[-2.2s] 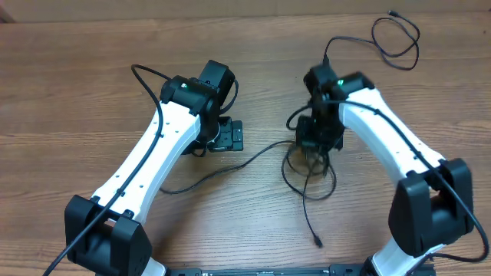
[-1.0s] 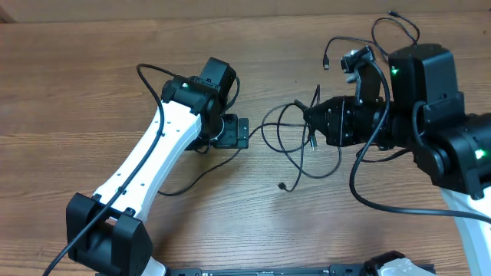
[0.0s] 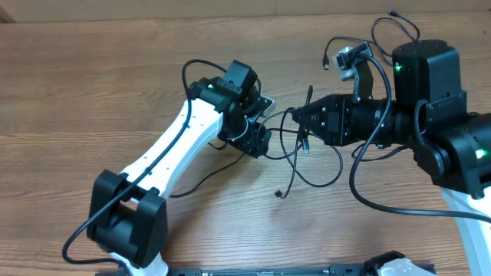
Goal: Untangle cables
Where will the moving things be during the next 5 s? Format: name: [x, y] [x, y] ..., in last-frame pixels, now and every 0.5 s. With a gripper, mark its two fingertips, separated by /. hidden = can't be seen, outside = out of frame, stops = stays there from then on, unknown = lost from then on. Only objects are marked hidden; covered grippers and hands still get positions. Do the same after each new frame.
long black cable: [242, 156] [228, 151] [215, 146] [195, 144] [162, 153] [171, 154] [175, 155] stops
short black cable: [302, 146] [313, 137] [323, 129] [337, 126] [356, 138] [344, 137] [339, 138] [334, 139] [325, 135] [314, 131] [301, 133]
robot's left gripper: [245, 142]/[265, 151] [248, 150]/[248, 150] [206, 130]/[206, 130] [166, 138]/[167, 138] [149, 139]/[150, 139] [166, 141]/[168, 141] [177, 141]/[184, 139] [156, 142]/[182, 135] [205, 143]/[226, 141] [258, 142]/[277, 144] [261, 140]/[282, 133]
robot's right gripper: [298, 118]/[298, 117] [307, 115]/[307, 115] [347, 103]/[347, 103] [373, 109]/[373, 109] [371, 112]/[371, 112] [364, 113]/[364, 113] [364, 116]/[364, 116] [352, 117]/[352, 117] [339, 105]/[339, 105] [324, 110]/[324, 110] [315, 111]/[315, 111]

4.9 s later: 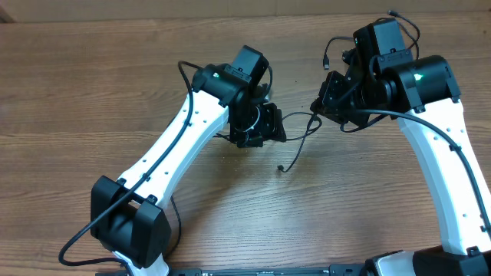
short black cable: [301, 133] [298, 132] [291, 130] [291, 128] [292, 128] [293, 127] [291, 127] [287, 129] [283, 130] [279, 126] [279, 119]
robot's left gripper: [263, 143]/[284, 137] [267, 137]/[287, 126] [274, 136]/[287, 128] [276, 138]/[284, 134] [269, 138]/[269, 138] [238, 144]/[266, 130] [253, 144]/[278, 126] [263, 144]/[282, 128] [263, 138]/[264, 137] [234, 144]/[235, 144] [205, 143]/[205, 143]
robot's right gripper: [315, 111]/[315, 111] [311, 109]/[311, 109] [305, 108]/[305, 108] [303, 103]/[303, 103] [305, 104]/[305, 104] [311, 105]/[311, 105] [302, 101]/[302, 101] [299, 99]/[299, 99] [301, 100]/[302, 101] [311, 106]/[311, 106] [334, 104]/[334, 104]

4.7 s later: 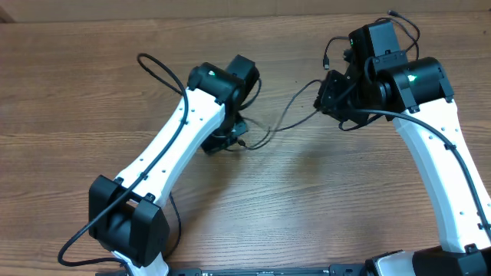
short black cable: [278, 123] [279, 117] [294, 126] [309, 134] [317, 130] [347, 110] [380, 98] [388, 103] [396, 107] [400, 113] [400, 115]
robot's left gripper: [216, 145]/[216, 145] [204, 143]/[204, 143] [197, 148]/[223, 139] [192, 150]/[230, 138] [192, 150]/[230, 138] [193, 150]/[230, 138] [194, 148]/[232, 135] stops
robot's right gripper: [322, 107]/[322, 107] [338, 103]/[338, 103] [339, 103]/[339, 103] [363, 108]/[363, 108] [376, 91]/[379, 93] [403, 55]/[405, 56] [448, 49]/[448, 49] [425, 59]/[449, 80] [429, 72]/[459, 97] [449, 82]/[480, 109] [383, 80]/[408, 105]

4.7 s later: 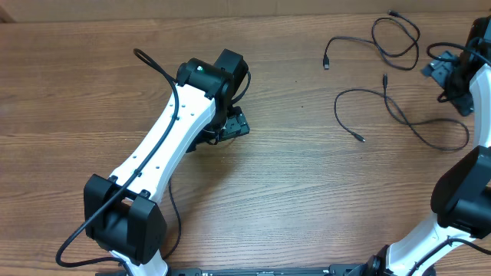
short black cable: [400, 115] [400, 115] [400, 115] [400, 115] [399, 118] [397, 119] [396, 120] [395, 120] [395, 120] [395, 120] [388, 117]
robot's right gripper: [426, 76]/[454, 103] [352, 90]/[379, 109] [326, 107]/[357, 116] [330, 121]/[346, 125] [336, 129]/[336, 129] [334, 147]/[334, 147] [336, 118]/[368, 133] [441, 100]/[460, 133] [436, 121]/[454, 150] [438, 133]/[453, 157] [438, 138]/[447, 154]

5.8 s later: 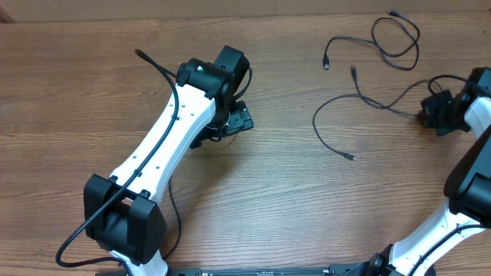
short black cable: [374, 109] [371, 108] [371, 107] [371, 107] [371, 107] [373, 107] [386, 101] [389, 93] stops
robot's left gripper: [201, 142]/[238, 129] [201, 142]/[238, 128] [203, 139]/[240, 125] [179, 142]/[215, 124] stops
robot's right gripper: [421, 114]/[421, 114] [426, 86]/[436, 111] [359, 94]/[377, 109] [303, 116]/[322, 116] [309, 128]/[322, 128] [314, 125]/[314, 125] [328, 109]/[328, 109] [333, 85]/[333, 85] [322, 83]/[354, 90] [416, 80]/[443, 103] [430, 99]/[453, 125]

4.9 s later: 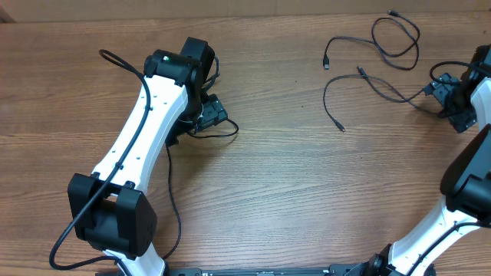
robot's right gripper: [430, 96]/[453, 122] [428, 109]/[446, 128] [426, 105]/[432, 112] [420, 96]/[431, 111] [404, 77]/[424, 102] [322, 88]/[351, 92] [322, 104]/[329, 104] [323, 98]/[323, 98] [320, 94]/[325, 94] [347, 85]/[372, 94] [422, 95]/[443, 114]

